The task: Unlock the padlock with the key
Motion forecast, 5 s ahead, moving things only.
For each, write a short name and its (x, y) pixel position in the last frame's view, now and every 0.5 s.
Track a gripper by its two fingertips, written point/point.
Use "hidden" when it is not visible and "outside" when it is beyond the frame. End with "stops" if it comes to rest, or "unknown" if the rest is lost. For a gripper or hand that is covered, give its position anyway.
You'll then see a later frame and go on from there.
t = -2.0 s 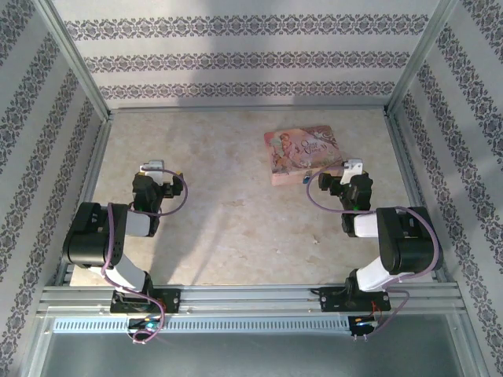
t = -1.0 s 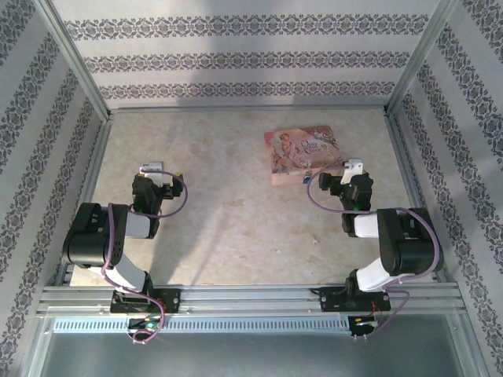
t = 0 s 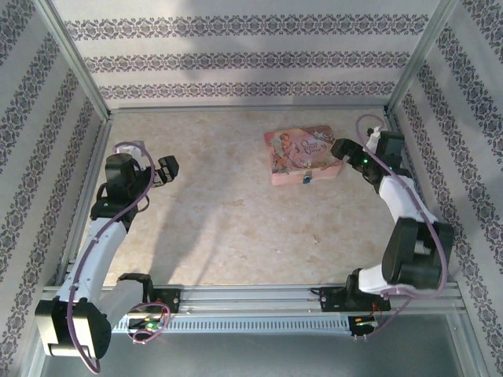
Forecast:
pink illustrated tin box: (303, 155) (303, 155) (285, 160) (260, 164) (254, 164) stops
small blue padlock: (307, 179) (307, 179) (284, 186) (255, 188) (247, 188) stops
robot's left gripper: (147, 167)/(172, 160) (160, 178)/(183, 169) (163, 179)/(185, 171) (166, 181)/(188, 172) (189, 176)/(210, 172) (201, 170)/(223, 167) stops
robot's right gripper: (335, 146)/(355, 158) (321, 136)/(338, 148) (300, 148)/(318, 158) (273, 161)/(292, 168) (285, 164)/(308, 169) (313, 218)/(331, 220) (307, 238)/(322, 238) (307, 241)/(319, 240) (307, 241)/(317, 241) (311, 245)/(319, 244) (312, 247)/(320, 247)

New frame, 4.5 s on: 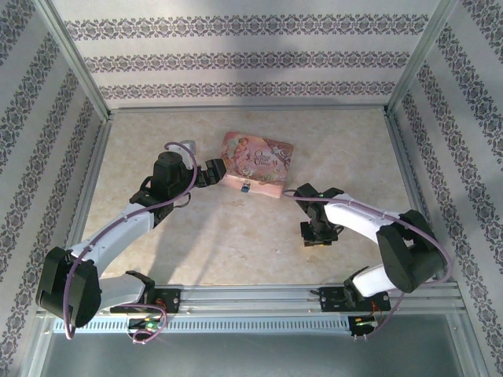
robot's left gripper: (200, 167)/(223, 163) (200, 167)/(223, 164) (200, 166)/(223, 164) (200, 166)/(223, 164) (200, 166)/(223, 164) (199, 166)/(222, 163) (199, 164)/(222, 162) (198, 164)/(222, 162) (198, 164)/(219, 159) (230, 176)/(238, 161) (251, 180)/(250, 165)
robot's right gripper: (311, 245)/(319, 244) (312, 247)/(320, 247) (312, 247)/(317, 246) (306, 249)/(314, 248) (308, 243)/(316, 242) (308, 244)/(315, 243) (309, 244)/(314, 243) (313, 243)/(314, 243) (308, 222)/(308, 222) (274, 186)/(275, 186) (251, 185)/(251, 185)

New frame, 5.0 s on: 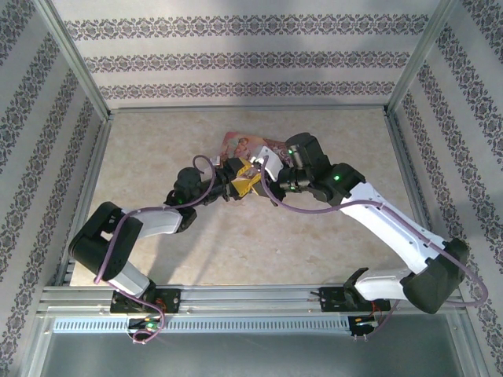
small metal key: (248, 183) hidden hidden hidden (236, 163) (237, 163) (238, 163) (237, 163) (237, 163) (237, 163) (247, 169)
robot's left gripper: (251, 180)/(250, 165) (251, 177)/(249, 166) (249, 175)/(249, 170) (246, 173)/(246, 173) (234, 161)/(234, 161) (237, 149)/(237, 149) (238, 146)/(238, 146) (239, 146)/(239, 146) (239, 146)/(239, 146) (239, 145)/(239, 145) (218, 140)/(222, 144)
robot's right gripper: (251, 185)/(251, 185) (248, 187)/(248, 186) (244, 185)/(245, 185) (244, 184)/(244, 183) (251, 178)/(260, 167) (251, 166)/(259, 162) (240, 166)/(245, 163) (237, 167)/(240, 166) (236, 164)/(238, 164) (237, 164)/(237, 164) (242, 172)/(242, 172)

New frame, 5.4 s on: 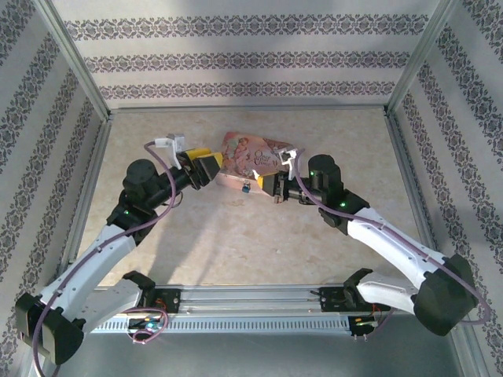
small metal key: (255, 174) (305, 179) (327, 186) (328, 189) (320, 185) (302, 177) (271, 168) (262, 170) (258, 172) stops
robot's left gripper: (209, 151)/(221, 155) (240, 166)/(256, 173) (277, 173)/(291, 182) (276, 181)/(289, 190) (274, 184)/(287, 193) (251, 171)/(273, 185) (208, 187)/(233, 195) (217, 199)/(233, 202) (229, 199)/(242, 201) (234, 192)/(245, 194) (237, 189)/(247, 192)
robot's right gripper: (259, 179)/(259, 179) (312, 183)/(312, 183) (330, 194)/(330, 194) (329, 196)/(330, 196) (326, 195)/(327, 195) (302, 184)/(303, 184) (269, 172)/(269, 172) (258, 174)/(258, 174) (258, 178)/(258, 178) stops

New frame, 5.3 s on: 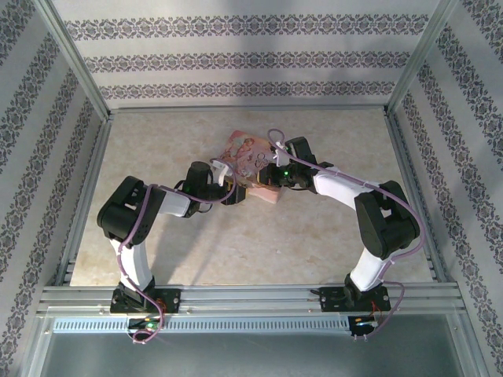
pink illustrated tin box: (255, 166) (255, 166) (255, 166) (255, 166) (255, 166) (257, 166) (260, 167) (263, 167) (266, 169) stops
small metal key: (258, 174) (258, 174) (258, 174) (258, 174) (258, 174) (258, 175) (259, 177) (260, 179) (260, 190) (259, 200) (260, 196)
robot's left gripper: (239, 187)/(247, 191) (240, 191)/(247, 194) (241, 190)/(247, 192) (243, 192)/(249, 194) (244, 191)/(249, 193) (244, 190)/(249, 192) (247, 189)/(250, 190) (249, 190)/(251, 190) (249, 192)/(251, 192) stops
robot's right gripper: (258, 179)/(259, 179) (258, 179)/(259, 179) (258, 179)/(259, 179) (258, 179)/(259, 179) (258, 179)/(259, 179) (258, 179)/(258, 179) (257, 179)/(258, 179) (263, 183)/(264, 183) (265, 216)/(265, 216) (262, 210)/(262, 209) (264, 205)/(264, 205)

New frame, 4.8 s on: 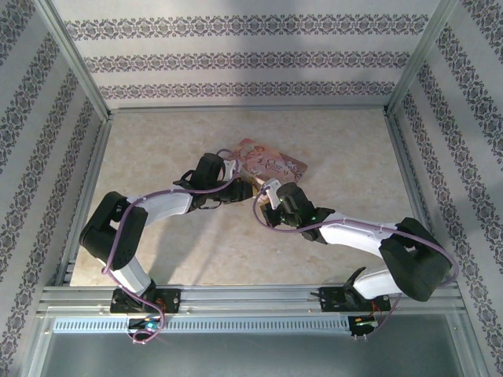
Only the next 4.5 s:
small metal key: (259, 197) (260, 195) (260, 193) (259, 193) (259, 192) (259, 189) (256, 185) (261, 192) (258, 194) (257, 197)
robot's left gripper: (252, 194)/(255, 193) (253, 194)/(255, 194) (253, 194)/(255, 193) (254, 194)/(256, 193) (255, 192)/(257, 192) (254, 190)/(256, 189) (253, 188)/(255, 187) (261, 195)/(262, 195) (250, 193)/(255, 190) (227, 193)/(233, 188)
robot's right gripper: (263, 206)/(263, 206) (264, 204)/(264, 204) (263, 202)/(263, 202) (262, 202)/(262, 202) (263, 200)/(263, 200) (260, 197)/(260, 197) (257, 192)/(257, 192) (261, 199)/(261, 199) (259, 202)/(259, 201) (257, 202)/(257, 202)

